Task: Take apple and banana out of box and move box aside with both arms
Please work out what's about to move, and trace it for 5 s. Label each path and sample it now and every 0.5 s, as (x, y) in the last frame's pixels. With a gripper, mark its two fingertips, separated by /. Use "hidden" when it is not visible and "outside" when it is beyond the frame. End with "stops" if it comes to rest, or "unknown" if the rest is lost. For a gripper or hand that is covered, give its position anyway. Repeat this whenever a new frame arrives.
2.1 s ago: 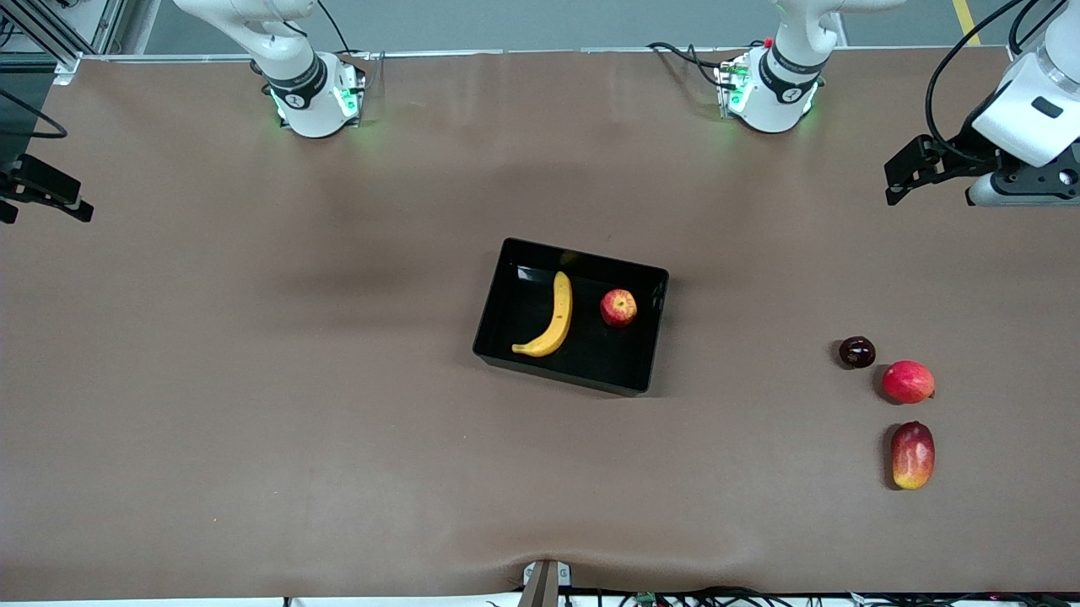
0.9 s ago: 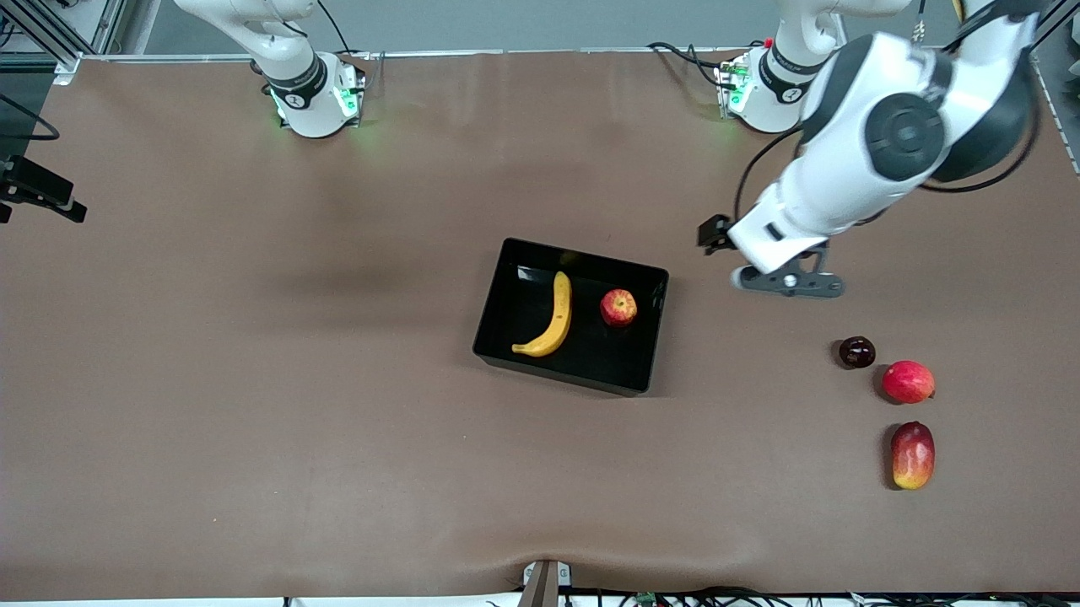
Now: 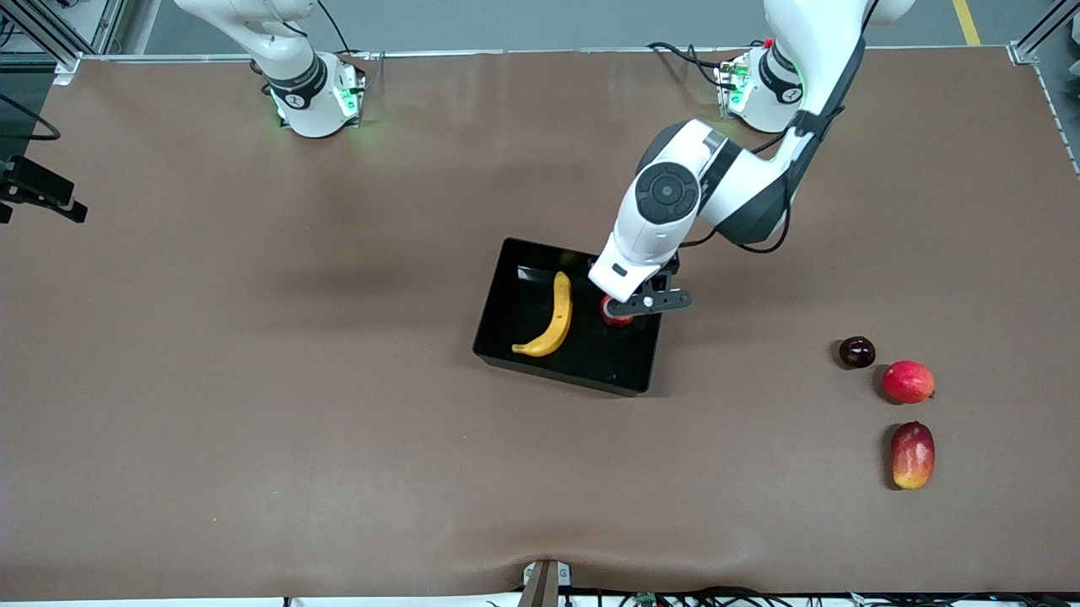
red apple: (619, 307) hidden (619, 307) (619, 307) (619, 307) (621, 307) (632, 312) (693, 340) (755, 363) (795, 379) (803, 397)
robot's left gripper: (600, 283)/(649, 277) (591, 297)/(637, 288) (583, 304)/(626, 294) (594, 305)/(637, 294) (599, 306)/(641, 295) (604, 309)/(633, 301) (614, 304)/(647, 294) (682, 335)/(720, 327) (742, 356)/(779, 349) (781, 377)/(815, 369) (788, 398)/(819, 388)

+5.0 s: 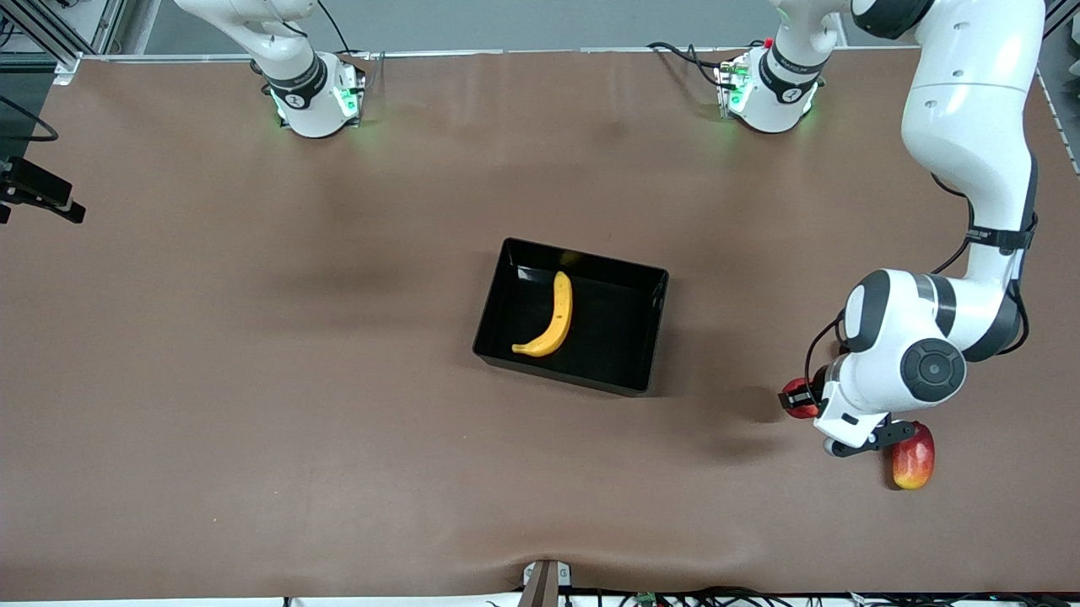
robot's left gripper: (788, 398)/(819, 388) (788, 389)/(818, 381) (786, 388)/(819, 378) (762, 382)/(812, 372) (637, 336)/(689, 331) (567, 330)/(616, 333) (545, 325)/(590, 332) (533, 322)/(576, 330) (522, 318)/(564, 326) (522, 318)/(564, 326) (530, 319)/(551, 323)

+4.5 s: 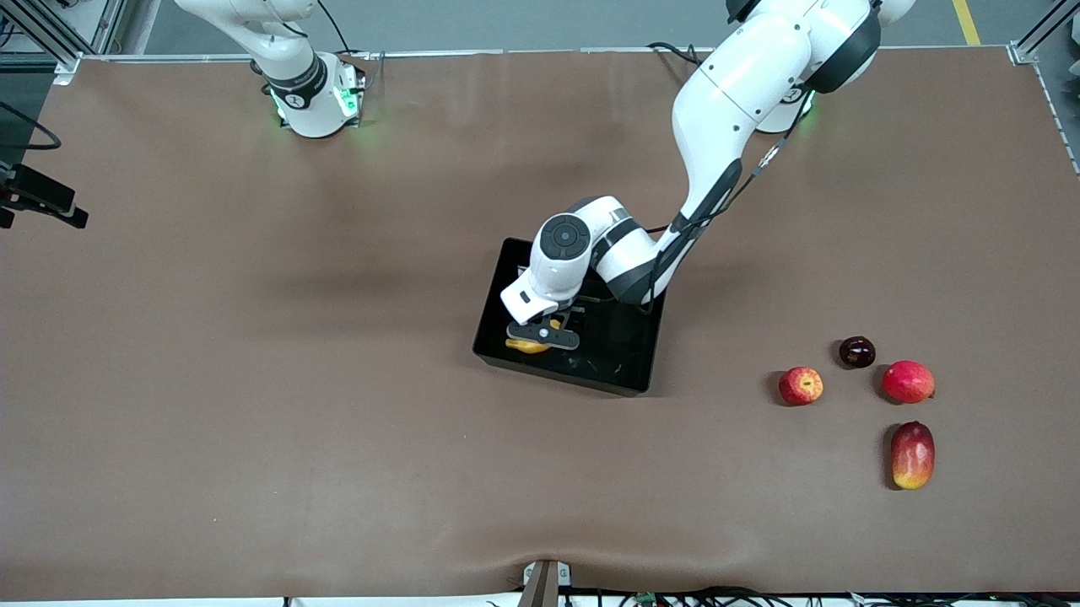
yellow banana: (547, 317) (542, 318) (537, 320) (530, 328) (553, 351) (641, 404) (735, 419) (800, 423) (827, 423) (836, 423) (846, 425)
black box: (572, 315) (572, 315) (572, 316) (572, 317) (572, 319) (572, 319) (572, 319) (572, 319) (568, 323) (560, 330) (494, 338)
robot's left gripper: (522, 318)/(564, 326) (530, 319)/(550, 323) (530, 321)/(546, 324) (520, 328)/(536, 332) (545, 349)/(564, 351) (636, 404)/(656, 405) (735, 421)/(754, 425) (809, 429)/(827, 436) (830, 427)/(848, 434) (837, 427)/(855, 434) (845, 430)/(863, 437)
robot's right gripper: (22, 221)/(89, 220) (25, 223)/(91, 222) (41, 236)/(105, 235) (81, 266)/(139, 266) (111, 272)/(164, 270) (196, 287)/(248, 286) (335, 314)/(384, 315) (441, 313)/(487, 319) (480, 310)/(503, 313) (492, 315)/(494, 315) (426, 324)/(429, 325)

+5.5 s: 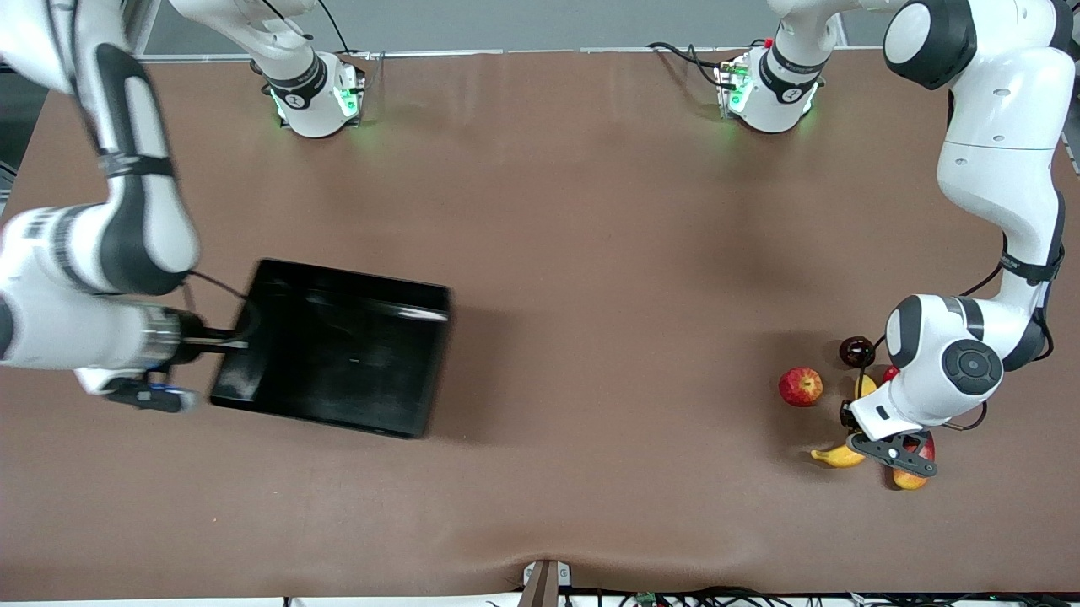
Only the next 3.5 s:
black box: (332, 347) (254, 327) (231, 310) stops
robot's left gripper: (853, 432)/(871, 439) (845, 431)/(868, 440) (834, 430)/(885, 450) (853, 389)/(913, 406) (860, 343)/(925, 349) (873, 319)/(944, 315) (922, 286)/(996, 275) (912, 243)/(984, 232)
robot's right gripper: (255, 341)/(258, 341) (145, 322)/(148, 322) (160, 318)/(162, 318) (155, 317)/(168, 316) (62, 370)/(115, 358) (19, 355)/(92, 335) (61, 236)/(134, 222) (73, 207)/(141, 195)

